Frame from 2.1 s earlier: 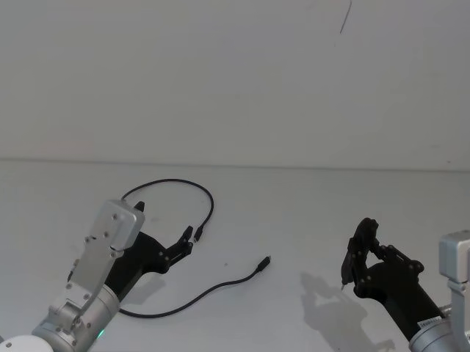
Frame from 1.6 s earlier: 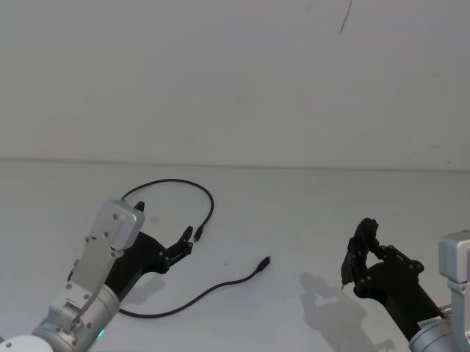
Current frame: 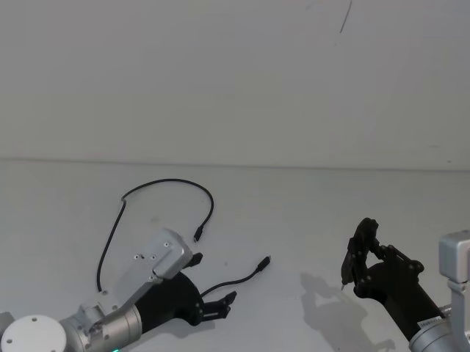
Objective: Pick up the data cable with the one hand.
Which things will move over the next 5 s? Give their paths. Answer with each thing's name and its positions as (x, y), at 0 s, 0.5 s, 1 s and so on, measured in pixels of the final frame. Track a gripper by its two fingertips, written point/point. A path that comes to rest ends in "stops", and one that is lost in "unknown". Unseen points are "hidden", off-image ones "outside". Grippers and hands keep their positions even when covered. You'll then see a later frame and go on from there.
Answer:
black data cable: (173, 249) (173, 249) (173, 249) (173, 249) (173, 249) (173, 249) (173, 249) (174, 248) (176, 248) (182, 246) (186, 246)
robot's left gripper: (204, 256)/(235, 294) (202, 264)/(233, 301) (208, 268)/(239, 302) (218, 273)/(241, 297) (221, 276)/(240, 295) (223, 278)/(238, 294) (227, 279)/(239, 292) (229, 283)/(233, 287) (229, 283)/(232, 285) (240, 279)/(242, 282) (240, 282)/(242, 286)

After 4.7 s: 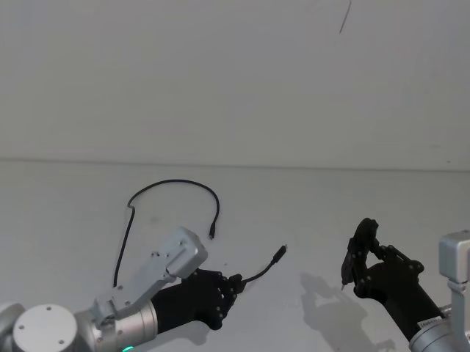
black electric screwdriver: (358, 250) (358, 250) (355, 234) (351, 216) (348, 207) (344, 204) (334, 209) (334, 209) (334, 210) (333, 213) (332, 216)
robot's left gripper: (242, 279)/(244, 282) (238, 283)/(239, 286) (235, 282)/(237, 286) stops
robot's right gripper: (354, 243)/(368, 240) (354, 243)/(368, 240) (354, 232)/(368, 229) (350, 207)/(362, 205) (350, 190)/(361, 190) (345, 195)/(356, 195) (335, 200)/(345, 199) (336, 199)/(346, 198) (334, 202)/(345, 201) (332, 208)/(343, 207) (331, 211)/(342, 209)

